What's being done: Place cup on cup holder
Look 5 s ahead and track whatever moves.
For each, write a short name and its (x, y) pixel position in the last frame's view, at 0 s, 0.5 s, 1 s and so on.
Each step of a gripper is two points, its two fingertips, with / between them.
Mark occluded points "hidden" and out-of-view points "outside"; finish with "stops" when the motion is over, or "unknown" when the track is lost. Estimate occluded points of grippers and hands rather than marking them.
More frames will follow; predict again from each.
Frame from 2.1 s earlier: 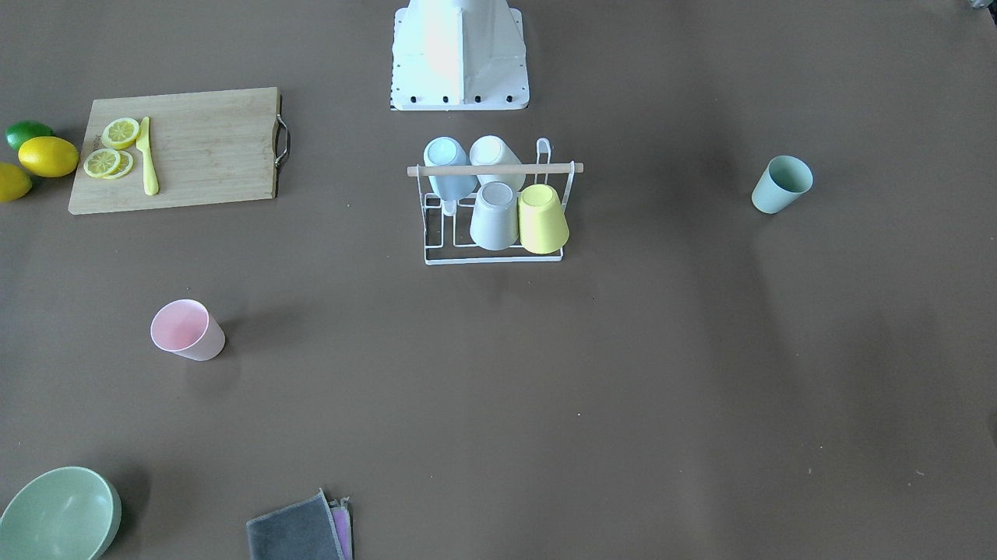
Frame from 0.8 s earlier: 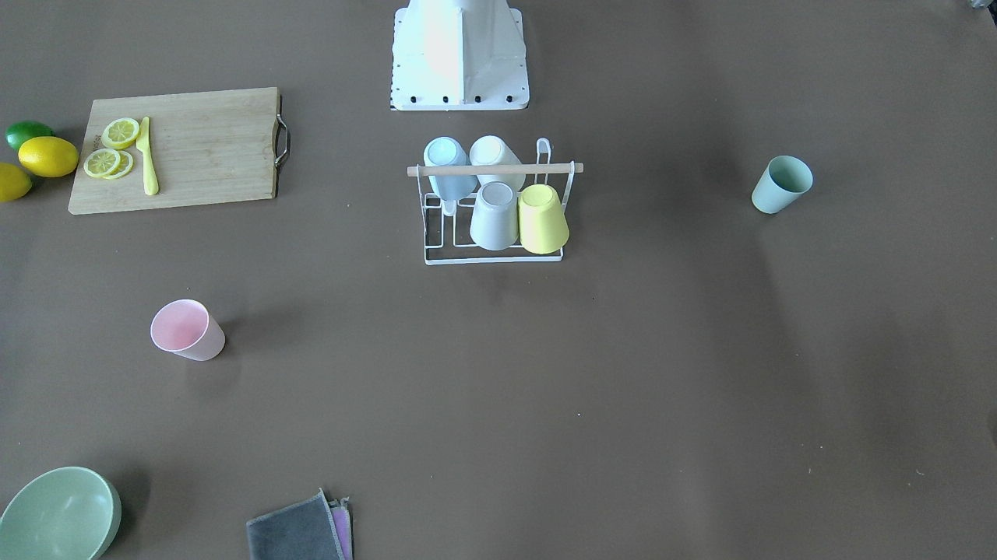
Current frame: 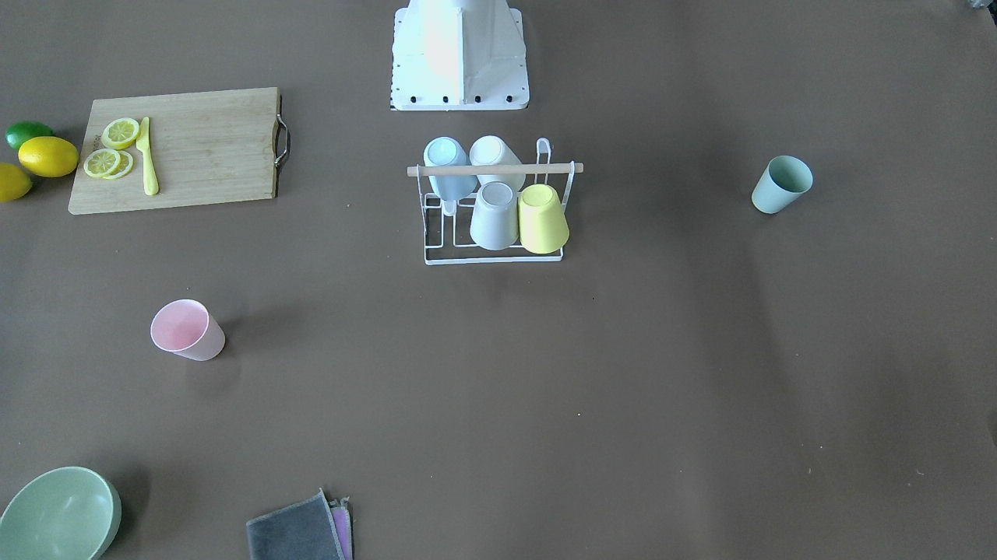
robot's left gripper: outside outside outside/(949, 262) (965, 250)/(896, 256) (904, 241)/(839, 242) (883, 230)/(818, 229) (872, 210)/(807, 211) (862, 205)/(798, 205) (851, 213)/(790, 203) (848, 219)/(794, 197) (821, 227)/(769, 202)
robot's right gripper: outside outside outside outside (44, 355)/outside (108, 380)/(21, 407) (169, 385)/(92, 413) (204, 377)/(134, 407) (204, 379)/(137, 412) (214, 376)/(151, 408) (232, 363)/(171, 394)

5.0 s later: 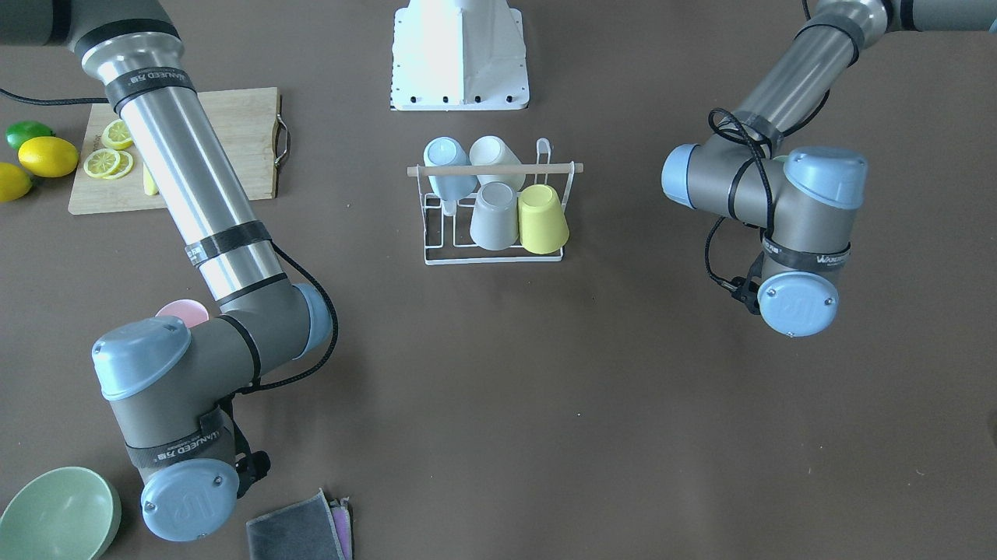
mint green cup: hidden hidden hidden hidden (781, 183) (781, 183) (782, 182) (781, 179) (782, 179) (785, 183) (797, 214)
robot's left gripper: (822, 227)/(770, 202) (800, 226)/(753, 200) (789, 216)/(745, 190) (793, 206)/(750, 180) (796, 201)/(755, 173) (798, 195)/(757, 167) (801, 190)/(760, 163) (801, 186)/(760, 159) (805, 181)/(763, 155) (809, 180)/(771, 155) (823, 188)/(787, 164)
robot's right gripper: (231, 364)/(170, 394) (233, 351)/(174, 383) (231, 338)/(176, 372) (220, 330)/(166, 366) (216, 327)/(162, 363) (218, 325)/(164, 361) (220, 323)/(166, 357) (220, 320)/(167, 354) (213, 321)/(174, 346) (207, 330)/(166, 357) (211, 357)/(165, 388)

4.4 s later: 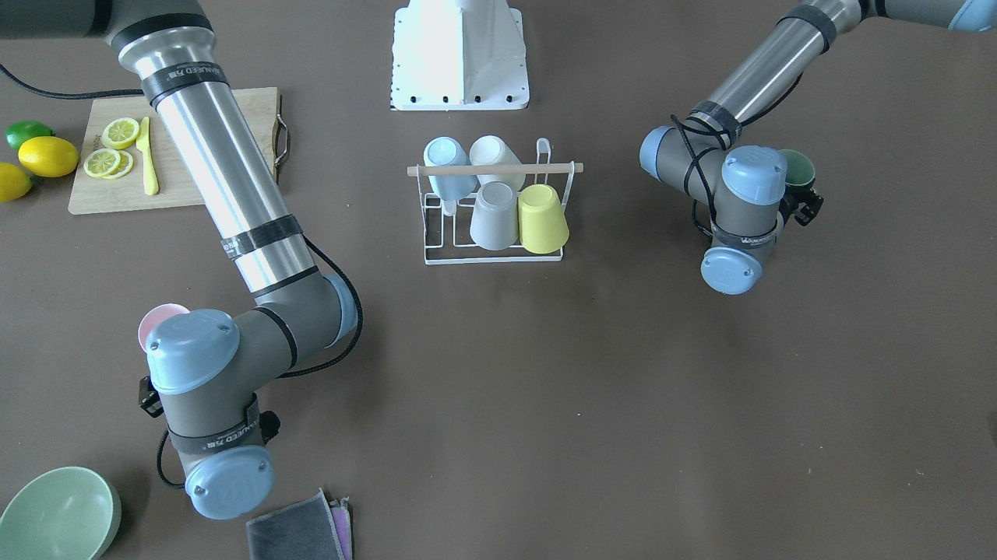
pink cup: (176, 334) hidden hidden hidden (207, 348) (247, 348) (294, 348) (316, 332) (359, 297) (386, 259) (407, 220)
mint green cup: (784, 179) (795, 210) (807, 242) (814, 263) (802, 248) (764, 204) (721, 154) (667, 114) (622, 98) (593, 100) (572, 109)
robot's left gripper: (807, 180)/(769, 155) (820, 185)/(785, 162) (838, 226)/(799, 199) (845, 279)/(801, 250) (830, 274)/(781, 243) (803, 244)/(749, 215) (742, 189)/(690, 164) (674, 141)/(630, 110) (623, 126)/(585, 91) (595, 136)/(562, 100) (575, 143)/(546, 107)
robot's right gripper: (209, 328)/(168, 355) (210, 352)/(165, 382) (218, 378)/(168, 413) (228, 376)/(177, 410) (251, 360)/(200, 390) (300, 344)/(250, 372) (334, 343)/(286, 376) (352, 326)/(311, 365) (399, 291)/(362, 336) (422, 256)/(394, 302) (437, 202)/(417, 253)

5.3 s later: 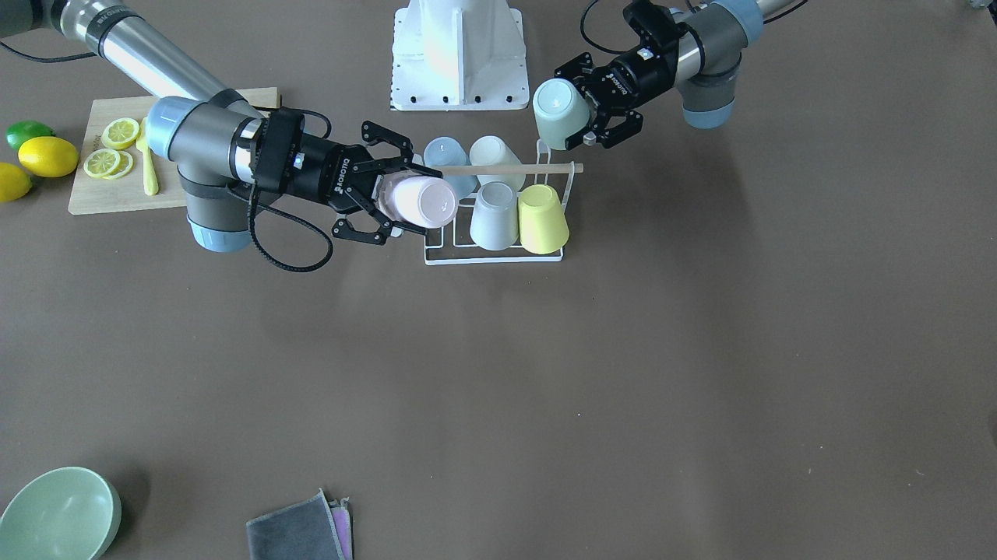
pink cup: (418, 199) (442, 205) (455, 200) (458, 192) (452, 192) (449, 200) (449, 213) (449, 226) stops
mint green cup: (561, 114) (551, 116) (545, 117) (544, 124) (546, 150) (547, 162) stops
robot's left gripper: (562, 143)/(536, 109) (549, 145)/(524, 111) (547, 145)/(522, 112) (547, 148)/(522, 115) (550, 149)/(522, 112) (559, 140)/(528, 101) (630, 173)/(581, 138) (745, 257)/(673, 225) (843, 298)/(767, 269) (936, 298)/(866, 291) outside/(963, 280)
robot's right gripper: (445, 181)/(430, 232) (467, 193)/(453, 240) (483, 177)/(472, 222) (481, 173)/(470, 219) (475, 174)/(464, 219) (467, 173)/(456, 219) (461, 170)/(448, 224) (456, 168)/(439, 231) (442, 217)/(411, 283) (434, 295)/(380, 353) (355, 364)/(286, 398)

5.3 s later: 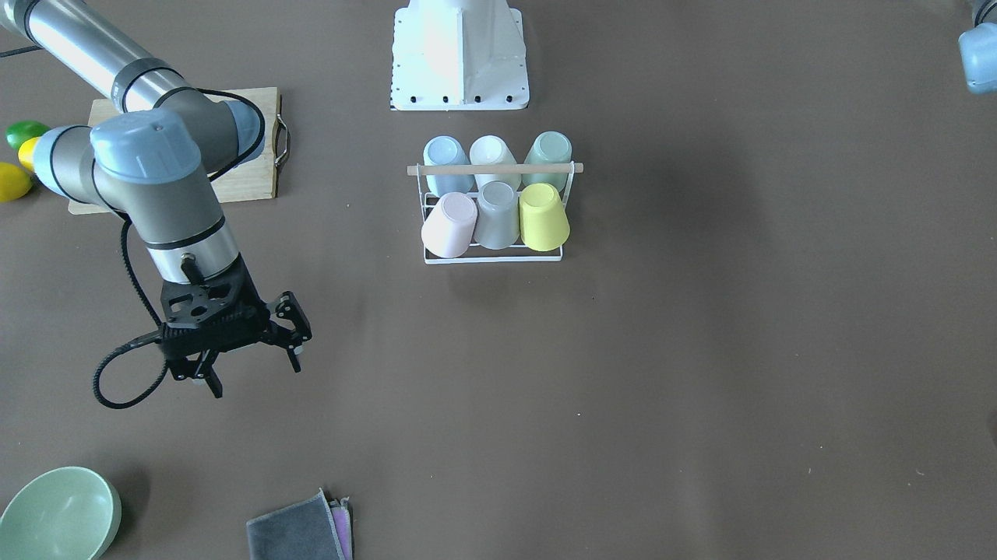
robot's left gripper: outside outside outside outside outside outside outside/(978, 229) outside/(989, 223) outside outside outside
robot's right gripper: (294, 371)/(223, 394) (144, 335)/(63, 338) outside outside outside outside outside stops

